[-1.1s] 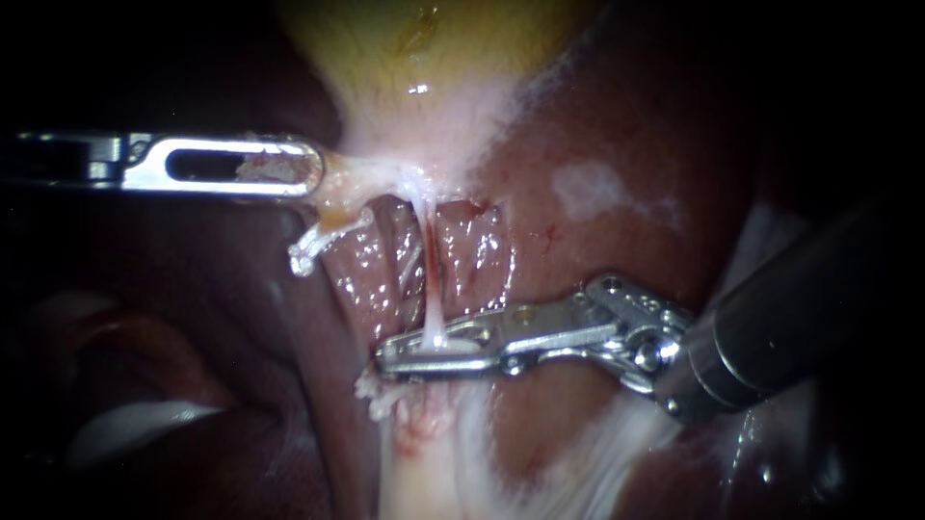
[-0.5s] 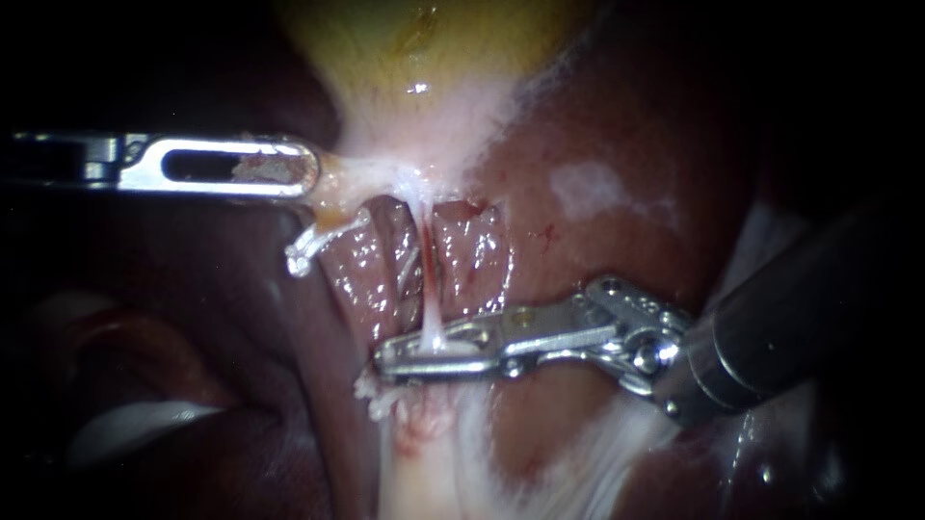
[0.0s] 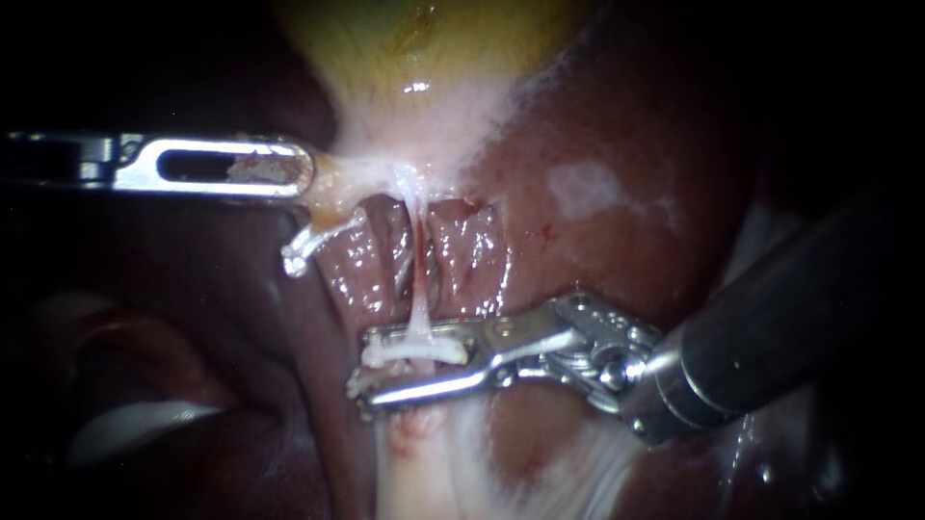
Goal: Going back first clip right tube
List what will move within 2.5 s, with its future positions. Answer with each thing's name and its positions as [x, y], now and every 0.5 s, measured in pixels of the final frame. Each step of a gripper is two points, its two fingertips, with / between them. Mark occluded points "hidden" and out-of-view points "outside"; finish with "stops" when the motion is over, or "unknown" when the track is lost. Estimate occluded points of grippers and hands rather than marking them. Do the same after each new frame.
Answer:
white surgical clip: [416, 350] [427, 346] [431, 345] [433, 346] [437, 348] [447, 348]
left gripper: [314, 168]/[312, 175] [308, 171]/[307, 178] [305, 173]/[304, 180] [306, 177]/[304, 185] [327, 192]/[326, 200] [382, 211]/[380, 218]
right gripper: [363, 337]/[357, 400] [409, 306]/[400, 371] [478, 283]/[473, 359] [549, 265]/[550, 354] [565, 246]/[567, 338] [568, 246]/[571, 338]

